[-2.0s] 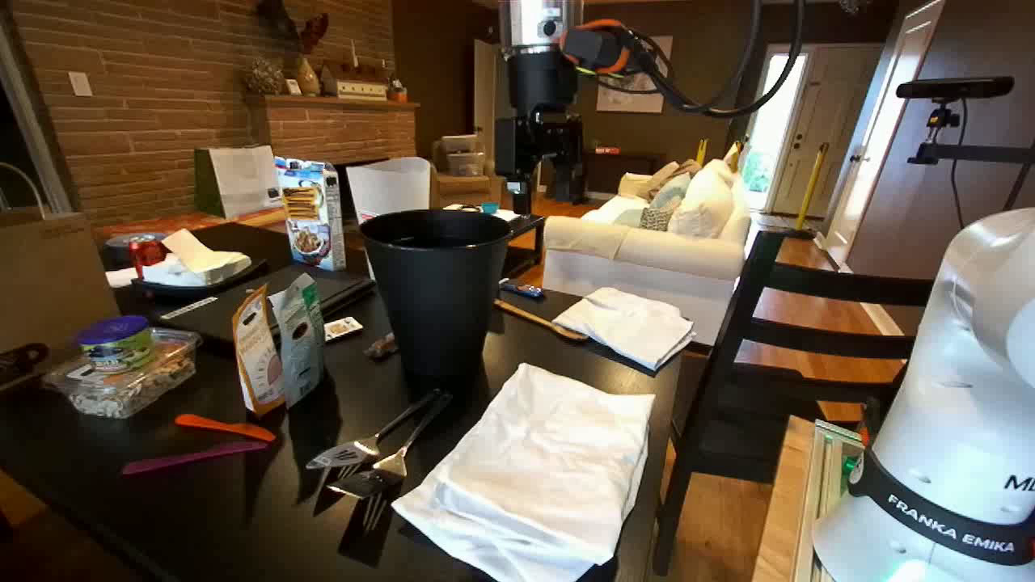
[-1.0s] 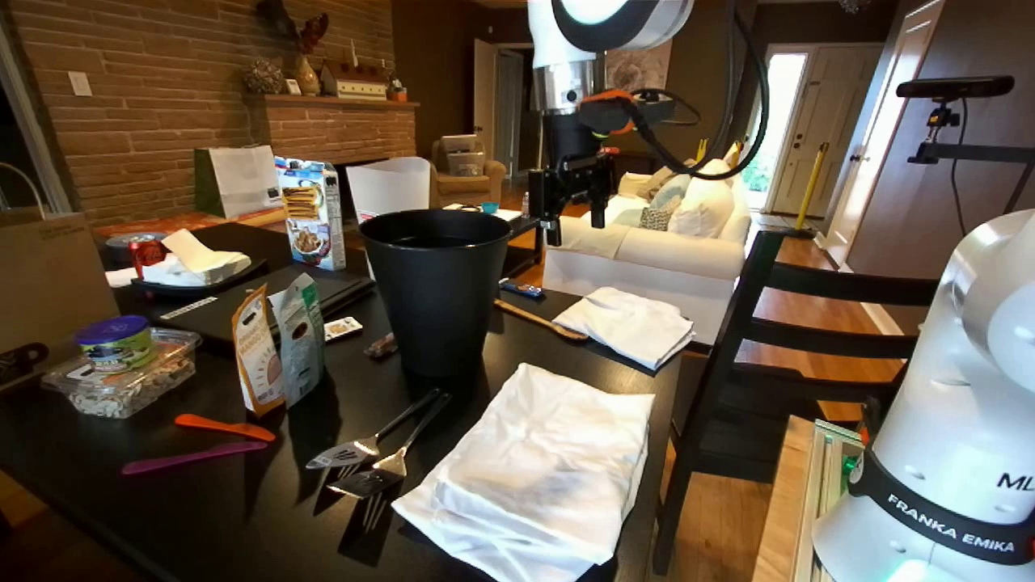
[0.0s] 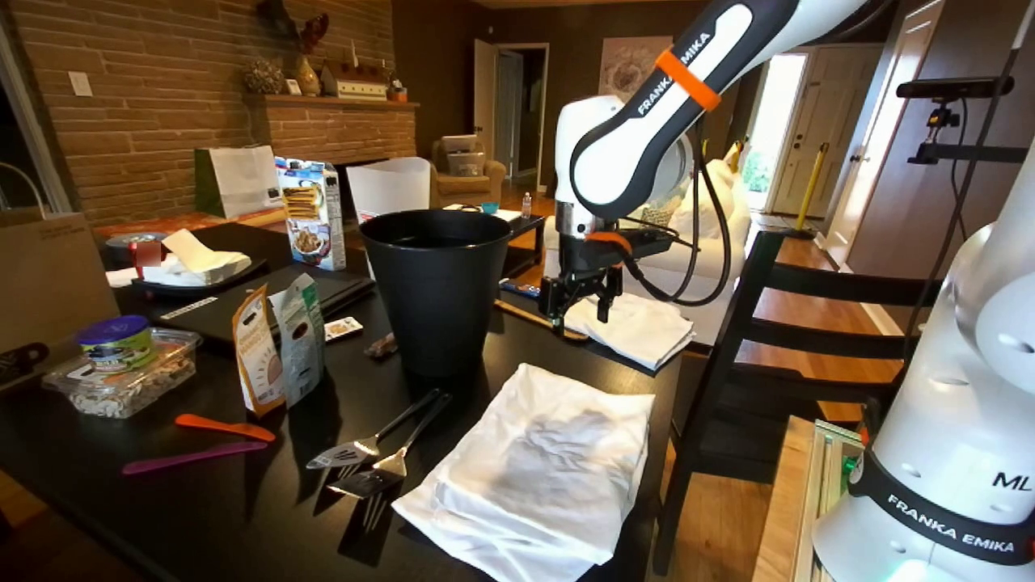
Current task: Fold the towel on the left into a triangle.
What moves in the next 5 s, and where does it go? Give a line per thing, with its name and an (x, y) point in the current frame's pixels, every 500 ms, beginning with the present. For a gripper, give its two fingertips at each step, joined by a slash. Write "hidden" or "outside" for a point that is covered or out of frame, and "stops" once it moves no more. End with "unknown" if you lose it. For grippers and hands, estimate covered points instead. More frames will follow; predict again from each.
gripper: (601, 320)/(561, 334) (584, 347)/(545, 360) (568, 352)/(529, 365) (566, 353)/(527, 367) (546, 358)/(507, 371) (535, 366)/(503, 377) (528, 361)/(517, 365) (527, 357)/(521, 359) (537, 356)/(510, 363) (545, 364)/(507, 376) (534, 372)/(517, 378)

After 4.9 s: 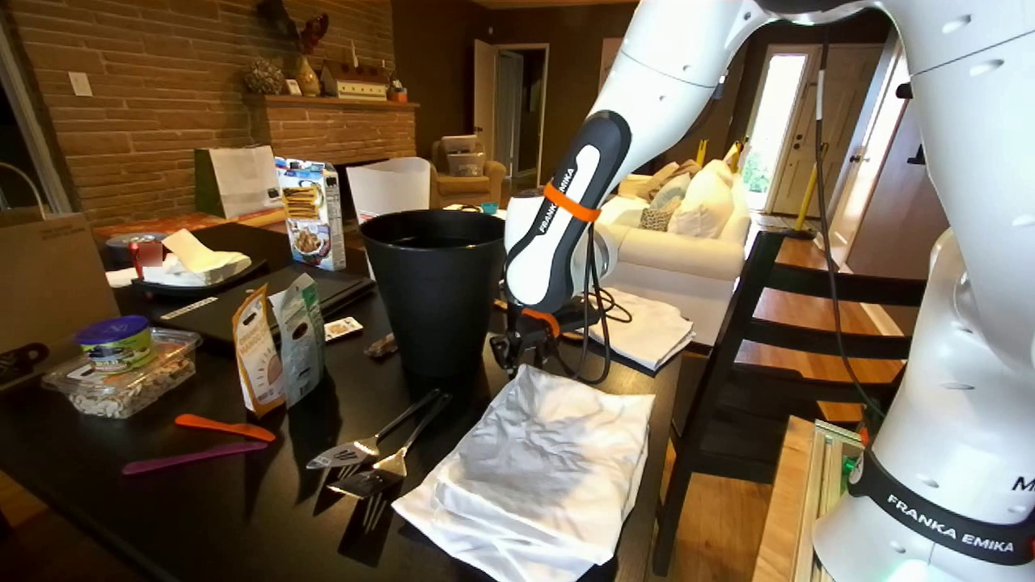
white towel: (537, 472) (536, 462) (536, 429) (538, 404) (539, 399) (540, 401) (540, 404) (541, 407) (543, 417) (543, 424) (543, 430)
gripper: (537, 371)/(514, 379) (530, 368)/(527, 368) (540, 342)/(538, 342) (547, 313)/(545, 313) (542, 322)/(541, 322) (551, 330)/(549, 331) (551, 333)/(549, 333) (551, 349)/(550, 350) (563, 371)/(562, 371) (565, 393)/(563, 394) (566, 413)/(565, 414)

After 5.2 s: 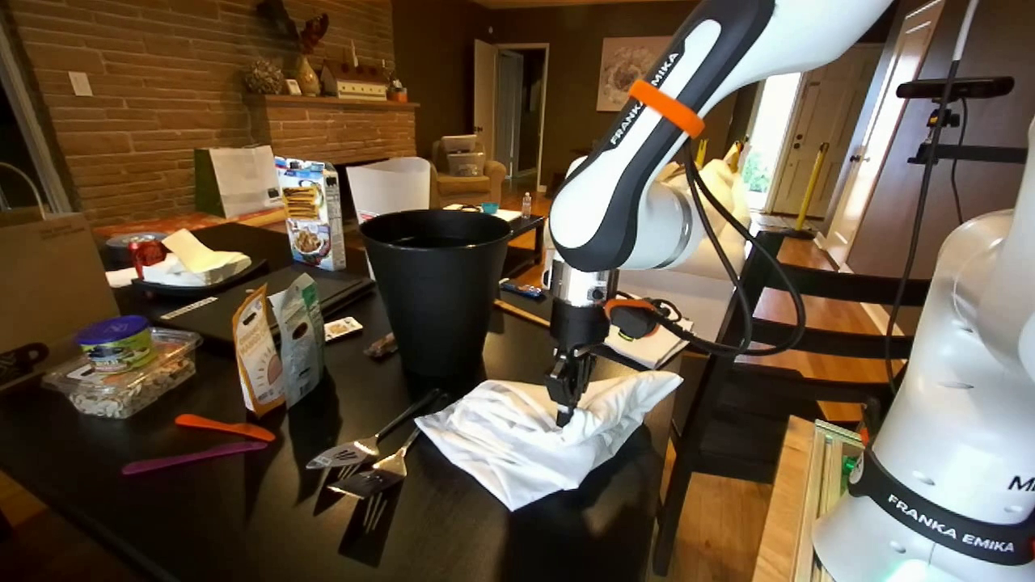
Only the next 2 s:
gripper: (566, 423)/(565, 424) (567, 436)/(561, 442) (573, 429)/(555, 446) (568, 396)/(542, 410) (573, 330)/(546, 347)

